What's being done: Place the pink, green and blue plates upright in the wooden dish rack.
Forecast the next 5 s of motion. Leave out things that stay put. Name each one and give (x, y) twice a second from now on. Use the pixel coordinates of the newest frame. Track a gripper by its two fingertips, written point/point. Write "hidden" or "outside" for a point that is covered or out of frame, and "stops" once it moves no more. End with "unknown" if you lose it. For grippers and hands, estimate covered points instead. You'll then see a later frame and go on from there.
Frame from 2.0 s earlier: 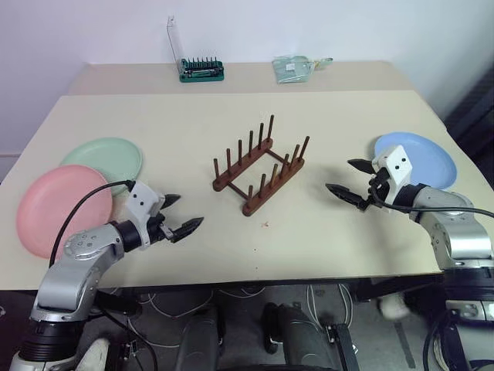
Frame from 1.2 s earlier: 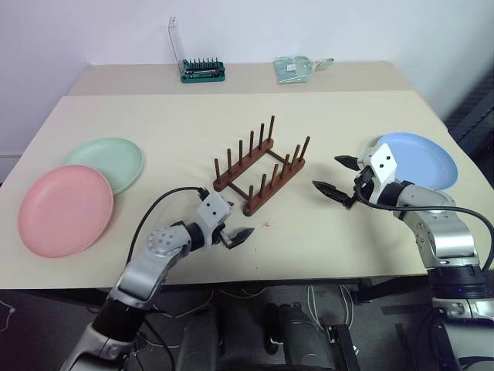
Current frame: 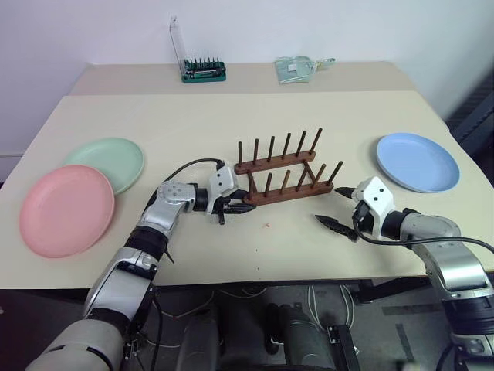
wooden dish rack: (286, 172) (280, 172) (284, 170) (277, 148) stops
pink plate: (66, 211) (66, 211) (66, 211) (66, 211) (66, 211) (66, 211) (66, 211) (74, 209) (145, 91) (222, 83) (239, 67)
left gripper: (250, 193)/(256, 207) (225, 199)/(231, 216) (254, 209)/(259, 216) (239, 175)/(246, 179) (173, 175)/(181, 182) (22, 169)/(34, 179) (40, 247)/(50, 237) (42, 250)/(46, 242) (86, 106)/(93, 100) (162, 83)/(171, 77) (124, 74)/(137, 64)
right gripper: (334, 189)/(315, 216) (328, 198)/(321, 209) (312, 191)/(307, 197) (309, 175)/(304, 179) (302, 176)/(296, 187) (283, 177)/(273, 204) (279, 175)/(270, 202) (281, 178)/(272, 206) (255, 134)/(246, 179) (232, 110)/(230, 150) (244, 113)/(247, 122)

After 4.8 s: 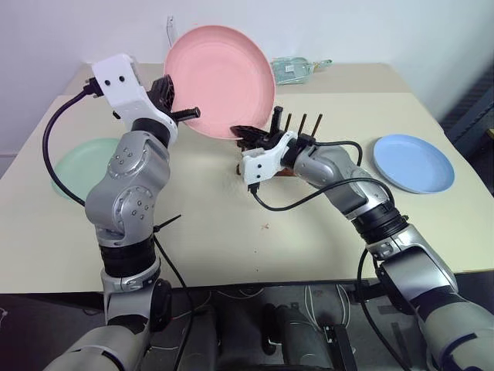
pink plate: (219, 82) (269, 45) (330, 60) (326, 85) (322, 110) (320, 121) stops
green plate: (93, 171) (93, 171) (93, 171) (93, 171) (93, 171) (93, 171) (96, 169) (114, 156) (184, 103) (227, 79) (230, 79)
left gripper: (160, 80)/(168, 75) (69, 64)/(90, 49) (226, 175)/(239, 188) (225, 174)/(239, 186) (224, 173)/(239, 185) (123, 168)/(135, 164) (68, 183)/(79, 169) (86, 182)/(95, 173) (140, 121)/(148, 116) (177, 89)/(186, 84) (180, 90)/(188, 86)
right gripper: (230, 128)/(234, 136) (265, 90)/(267, 100) (333, 66)/(325, 69) (351, 63)/(335, 67) (369, 59)/(345, 65) (292, 100)/(276, 125) (232, 132)/(225, 169) (232, 136)/(225, 172) (233, 115)/(228, 150) (234, 101)/(231, 133) (236, 104)/(234, 139)

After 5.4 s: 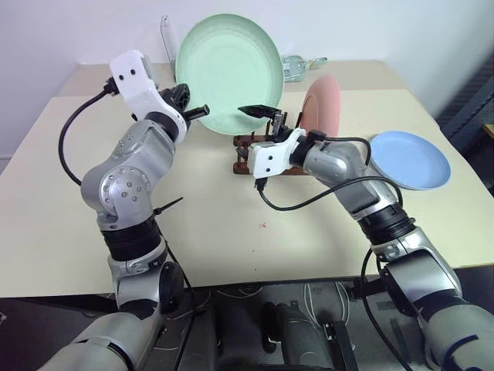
green plate: (229, 74) (243, 72) (255, 62) (265, 98) (228, 131) (192, 165) (188, 170) (189, 171) (178, 153) (199, 102) (225, 78)
left gripper: (178, 89)/(186, 84) (142, 73)/(155, 60) (112, 90)/(132, 78) (193, 166)/(210, 176) (187, 168)/(209, 175) (181, 170)/(207, 173) (146, 171)/(165, 165) (147, 184)/(157, 177) (135, 167)/(143, 160) (146, 110)/(154, 105) (162, 84)/(179, 76)
right gripper: (238, 108)/(237, 149) (239, 112)/(242, 121) (255, 75)/(252, 83) (278, 49)/(270, 53) (266, 73)/(259, 78) (254, 96)/(248, 102) (240, 125)/(235, 133) (235, 145)/(232, 154) (235, 151)/(231, 167) (230, 120)/(227, 155) (224, 111)/(226, 135)

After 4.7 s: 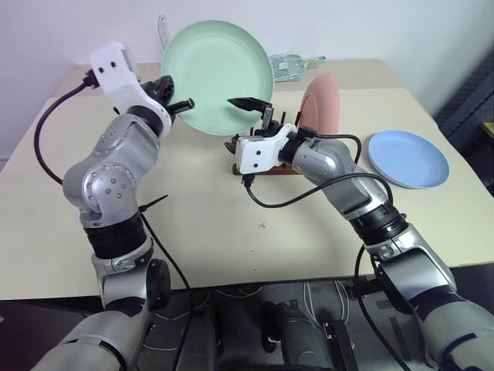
green plate: (218, 77) (229, 79) (258, 56) (283, 54) (291, 95) (286, 116) (284, 120) stops
blue plate: (412, 161) (412, 161) (412, 161) (412, 161) (412, 161) (412, 161) (412, 161) (410, 149) (402, 87) (393, 26) (302, 16)
left gripper: (161, 81)/(170, 76) (164, 86)/(185, 77) (164, 122)/(190, 122) (183, 165)/(210, 175) (217, 187)/(239, 206) (222, 189)/(244, 209) (229, 190)/(251, 212) (249, 192)/(267, 221) (243, 188)/(262, 214) (236, 184)/(257, 207) (219, 176)/(242, 197)
right gripper: (227, 100)/(225, 144) (222, 119)/(227, 130) (255, 61)/(251, 68) (286, 32)/(277, 33) (297, 69)/(288, 71) (292, 73)/(279, 73) (342, 45)/(308, 64) (406, 133)/(377, 153) (389, 77)/(367, 89) (373, 22)/(357, 26) (305, 5)/(295, 5)

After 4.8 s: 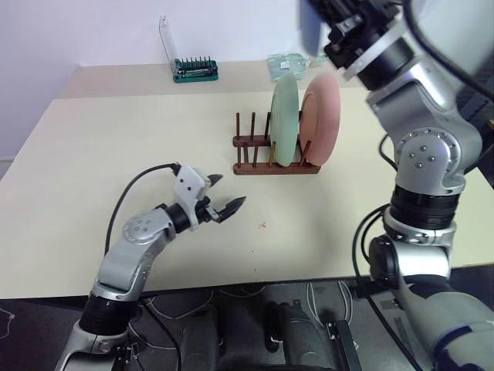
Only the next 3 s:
blue plate: (313, 6) (284, 31) (255, 56) (247, 84) (249, 120) stops
left gripper: (223, 175)/(246, 196) (213, 178)/(237, 198) (204, 181)/(228, 200) (202, 182)/(225, 202) (205, 183)/(228, 203) (206, 184)/(230, 204) (192, 185)/(215, 203)
right gripper: (316, 0)/(306, 0) (288, 11)/(279, 12) (260, 23)/(251, 24) (252, 39)/(240, 41) (252, 56)/(234, 59) (299, 44)/(273, 65) (360, 146)/(335, 169)

